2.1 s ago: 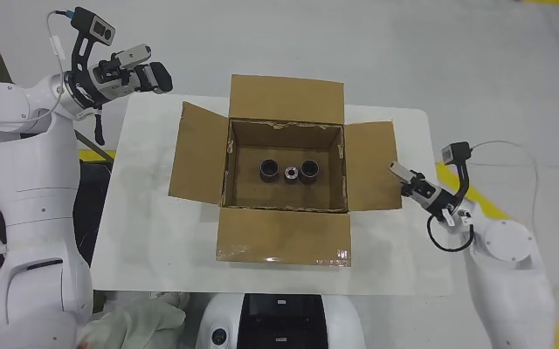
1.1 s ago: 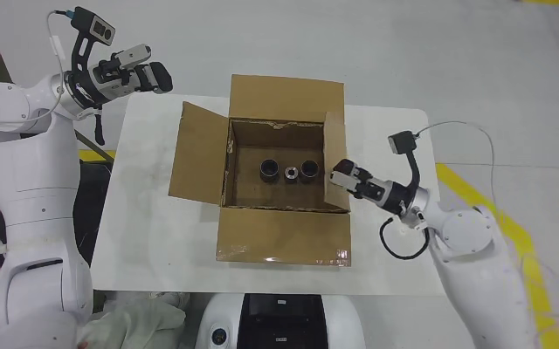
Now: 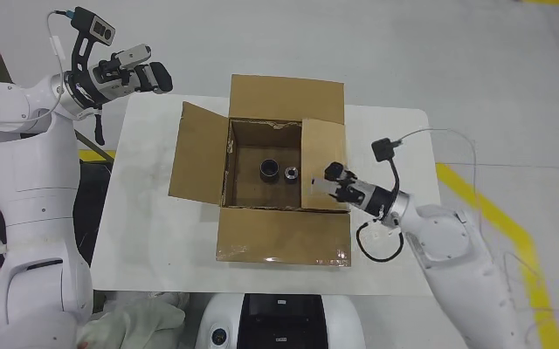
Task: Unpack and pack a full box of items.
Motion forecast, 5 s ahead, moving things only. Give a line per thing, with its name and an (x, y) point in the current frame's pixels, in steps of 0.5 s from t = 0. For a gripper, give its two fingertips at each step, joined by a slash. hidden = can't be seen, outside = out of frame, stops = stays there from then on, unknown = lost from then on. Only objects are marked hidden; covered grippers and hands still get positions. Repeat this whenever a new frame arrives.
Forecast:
robot's left gripper: (175, 74)/(144, 49) (175, 74)/(144, 49) (175, 74)/(144, 49) (175, 74)/(144, 49) (174, 88)/(155, 63) (188, 115)/(180, 90) (212, 113)/(198, 89) (245, 119)/(236, 96) (271, 145)/(276, 131) (265, 151)/(279, 142) (257, 126)/(262, 111)
robot's right gripper: (313, 182)/(327, 170) (376, 162)/(379, 163) (391, 156)/(391, 161) stops

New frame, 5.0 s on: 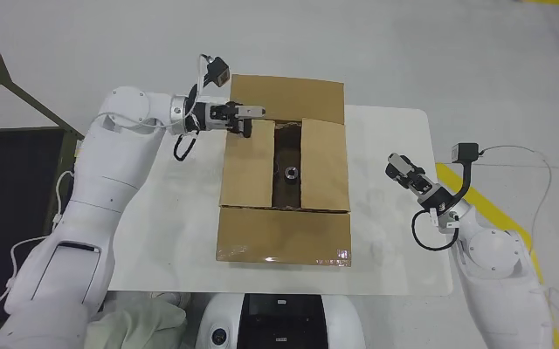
brown cardboard box: (286, 170) (286, 170) (286, 170) (286, 170) (286, 169) (285, 171) (285, 178) (285, 185) stops
robot's left gripper: (257, 126)/(262, 111) (220, 75)/(212, 53) (217, 78)/(224, 61) (233, 88)/(246, 70) (244, 84)/(242, 55) (243, 73)/(225, 37) (247, 86)/(224, 47) (259, 113)/(244, 79) (254, 130)/(239, 97) (250, 141)/(241, 110) (247, 143)/(241, 112)

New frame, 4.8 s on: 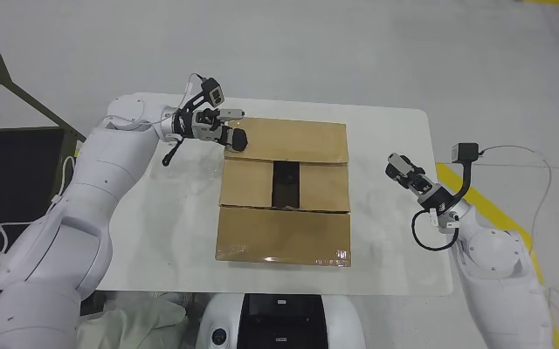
brown cardboard box: (285, 188) (285, 188) (285, 188) (285, 188) (285, 188) (285, 186) (286, 180) (286, 171) stops
robot's right gripper: (391, 156)/(391, 161) (391, 156)/(391, 161) (387, 159)/(391, 167) (374, 191)/(378, 206) (352, 224)/(353, 237) (342, 225)/(338, 240) (348, 228)/(338, 236) (353, 214)/(340, 219) (338, 195)/(334, 201) (340, 166)/(336, 178) (344, 148)/(340, 164)

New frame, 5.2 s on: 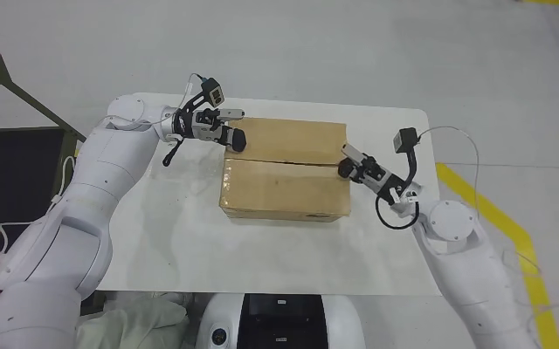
robot's left gripper: (247, 143)/(241, 112) (247, 143)/(241, 112) (247, 143)/(241, 112) (247, 143)/(241, 112) (249, 142)/(242, 110) (236, 125)/(214, 97) (205, 129)/(175, 109) (176, 145)/(142, 129) (170, 147)/(140, 129) stops
robot's right gripper: (345, 146)/(342, 163) (347, 139)/(344, 161) (351, 137)/(341, 158) (345, 134)/(340, 158) stops

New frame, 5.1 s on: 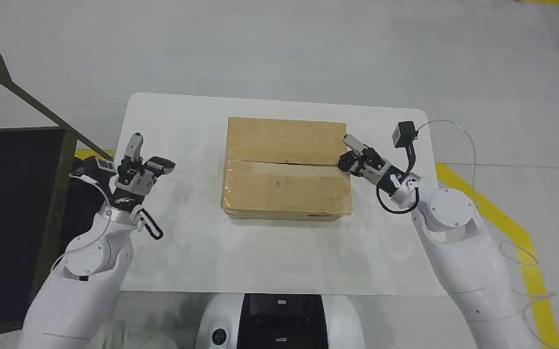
clear tape strip: (181, 174) (181, 174) (181, 174) (181, 174) (181, 174) (181, 174) (181, 174) (175, 167) (170, 157) (176, 137) (218, 132)
robot's left gripper: (167, 154)/(136, 135) (175, 184)/(153, 170) (197, 196)/(175, 177) (206, 190)/(194, 167) (207, 185)/(197, 162) (209, 174)/(203, 160) (203, 170)/(197, 159) (194, 162)/(192, 160) (180, 149)/(180, 149) (185, 126)/(185, 126) (239, 127)/(239, 127)

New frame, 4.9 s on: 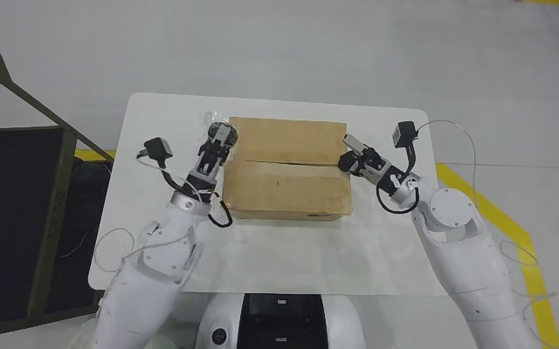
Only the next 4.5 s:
clear tape strip: (211, 129) (249, 146) (266, 155) (269, 159) (269, 161) (269, 160) (269, 158) (268, 155) stops
robot's left gripper: (228, 123)/(228, 123) (269, 141)/(269, 141) (290, 151)/(290, 151) (297, 155)/(297, 155) (299, 157)/(299, 157) (291, 158)/(304, 153) (284, 158)/(311, 149) (276, 154)/(298, 151) (232, 149)/(242, 148) (175, 140)/(167, 124)

